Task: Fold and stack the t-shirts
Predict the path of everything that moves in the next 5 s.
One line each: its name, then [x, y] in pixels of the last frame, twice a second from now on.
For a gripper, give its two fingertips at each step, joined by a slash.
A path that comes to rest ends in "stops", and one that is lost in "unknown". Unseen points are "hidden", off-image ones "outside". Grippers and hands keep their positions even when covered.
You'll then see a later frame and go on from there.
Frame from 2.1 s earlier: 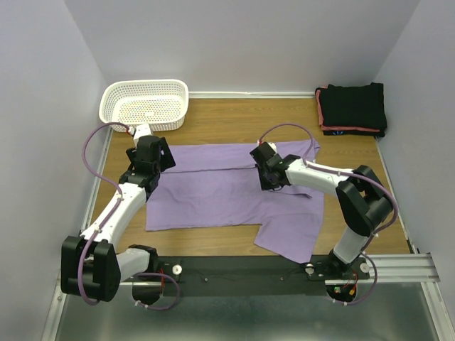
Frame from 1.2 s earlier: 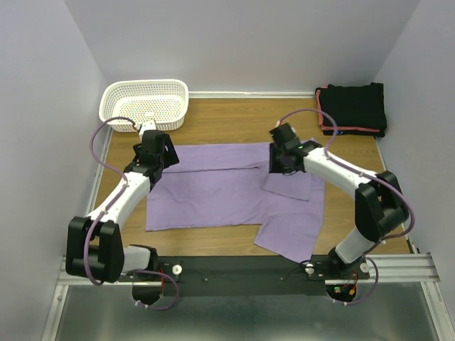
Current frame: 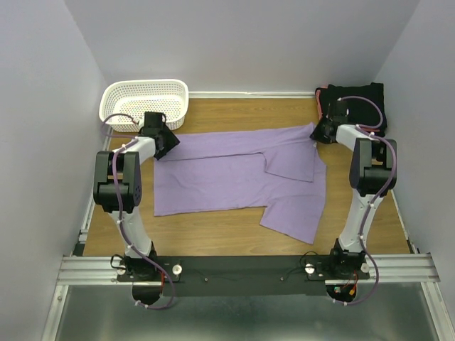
purple t-shirt: [246, 176] [246, 176] [246, 176] [246, 176] [246, 176] [246, 176] [247, 175] [247, 175] [247, 175] [246, 172] [245, 166]
robot's left gripper: [164, 153]/[176, 144] [146, 161]/[163, 147] [146, 208]/[162, 193] [151, 214]/[162, 202] [156, 213]/[164, 205] [160, 208]/[160, 208] [160, 198]/[160, 198] [161, 194]/[161, 194] [161, 196]/[161, 196] [157, 195]/[157, 195] [157, 186]/[157, 186]
robot's right gripper: [311, 137]/[314, 138] [305, 139]/[313, 143] [295, 170]/[310, 173] [296, 166]/[311, 169] [296, 163]/[311, 166] [296, 166]/[311, 169] [315, 187]/[329, 194] [321, 194]/[332, 201] [322, 195]/[327, 198] [325, 196]/[325, 196] [325, 172]/[325, 172]

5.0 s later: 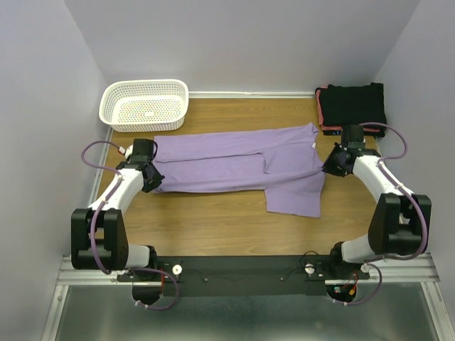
purple t-shirt: [245, 166] [244, 161] [243, 160] [243, 159] [243, 159] [243, 159] [243, 159] [242, 158] [241, 156] stops
robot's left gripper: [157, 185]/[157, 185] [157, 177]/[157, 177] [155, 171]/[155, 171] [155, 170]/[155, 170] [141, 164]/[155, 155] [134, 172]/[149, 163] [134, 169]/[149, 161] [135, 169]/[149, 161] [135, 169]/[149, 161] [135, 169]/[149, 160] [140, 170]/[153, 162]
robot's right gripper: [325, 171]/[325, 171] [323, 161]/[323, 161] [321, 157]/[321, 157] [320, 159]/[320, 159] [320, 151]/[330, 156] [313, 185]/[323, 190] [310, 191]/[318, 195] [309, 190]/[309, 190] [303, 141]/[303, 141] [296, 123]/[296, 123] [297, 122]/[297, 122]

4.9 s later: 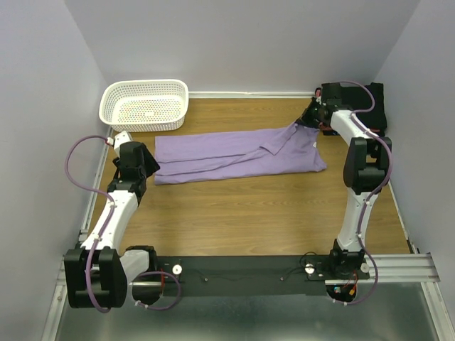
purple t-shirt: [239, 154] [239, 154] [240, 155] [242, 157] [244, 159] stops
robot's left gripper: [138, 170]/[152, 161] [149, 171]/[158, 166] [159, 177]/[166, 173] [160, 178]/[165, 174] [155, 187]/[159, 182] [149, 185]/[157, 175] [163, 178]/[170, 170] [168, 178]/[173, 172] [169, 174]/[173, 168] [171, 166]/[171, 166] [171, 158]/[171, 158]
robot's right gripper: [296, 122]/[296, 122] [297, 123]/[302, 127] [310, 149]/[315, 153] [315, 159]/[316, 160] [324, 174]/[325, 175] [329, 170]/[333, 174] [305, 166]/[311, 169] [304, 168]/[309, 171] [303, 169]/[308, 172] [302, 170]/[308, 172] [291, 169]/[297, 171]

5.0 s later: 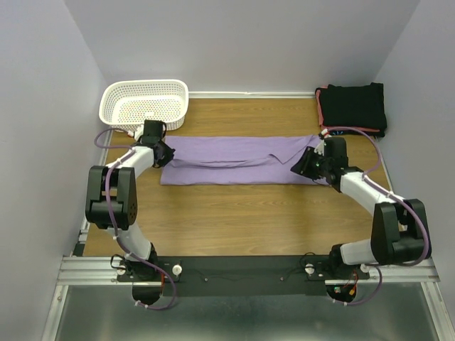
purple t-shirt: [247, 160] [247, 160] [247, 160] [245, 164] [242, 169] stops
robot's left gripper: [171, 158]/[171, 158] [171, 158]/[171, 158] [159, 154]/[166, 146] [172, 168]/[179, 163] [163, 179]/[168, 174] [157, 186]/[166, 177] [229, 161]/[239, 158] [259, 164]/[266, 162] [265, 170]/[271, 168] [267, 172]/[272, 170] [272, 169]/[277, 166]
robot's right gripper: [291, 169]/[297, 171] [253, 161]/[259, 161] [248, 157]/[253, 157] [297, 138]/[303, 140] [309, 148]/[314, 152] [308, 143]/[312, 147] [305, 134]/[309, 138] [302, 137]/[305, 140] [302, 139]/[302, 139] stops

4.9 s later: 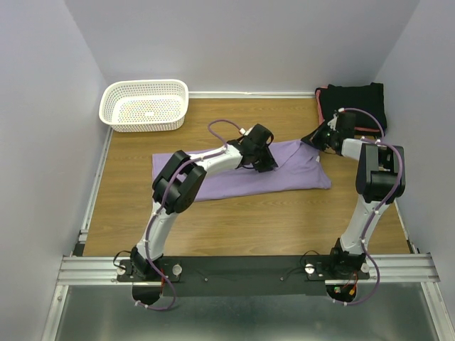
robot's left gripper: [272, 168]/[276, 166] [272, 170]/[277, 167] [274, 168]/[274, 168] [272, 169]/[272, 169] [270, 164]/[270, 164] [266, 173]/[266, 173] [266, 164]/[271, 162] [271, 161]/[271, 161] [264, 165]/[264, 164] [240, 145]/[247, 143] [192, 174]/[200, 172]
robot's right gripper: [302, 140]/[302, 140] [302, 140]/[302, 140] [302, 140]/[302, 140] [308, 141]/[308, 141] [311, 150]/[311, 150] [311, 159]/[311, 159] [311, 149]/[314, 151] [300, 145]/[302, 147] [302, 149]/[304, 151] [290, 151]/[294, 153] [288, 169]/[294, 171]

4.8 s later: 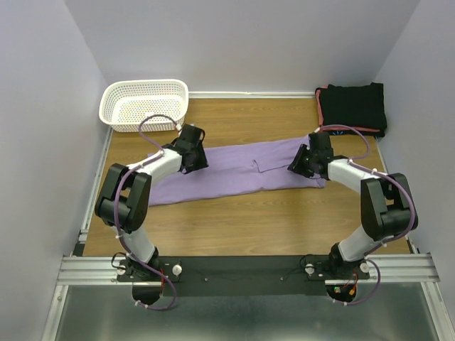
purple t-shirt: [235, 170] [232, 163] [241, 168] [246, 170] [246, 170] [246, 169] [251, 165] stops
robot's left gripper: [199, 168]/[207, 165] [192, 174]/[200, 172] [224, 200]/[232, 200] [234, 199]/[243, 199] [199, 162]/[216, 159] [156, 162]/[179, 155] [159, 158]/[182, 153] [194, 179]/[213, 180] [196, 197]/[213, 198] [198, 203]/[215, 205] [198, 205]/[214, 207]
robot's right gripper: [289, 168]/[294, 171] [287, 153]/[292, 155] [279, 122]/[284, 124] [276, 120]/[284, 122] [264, 145]/[273, 148] [267, 138]/[276, 142] [272, 127]/[281, 128] [273, 137]/[285, 140] [262, 218]/[278, 220] [258, 227]/[273, 228] [263, 228]/[266, 228]

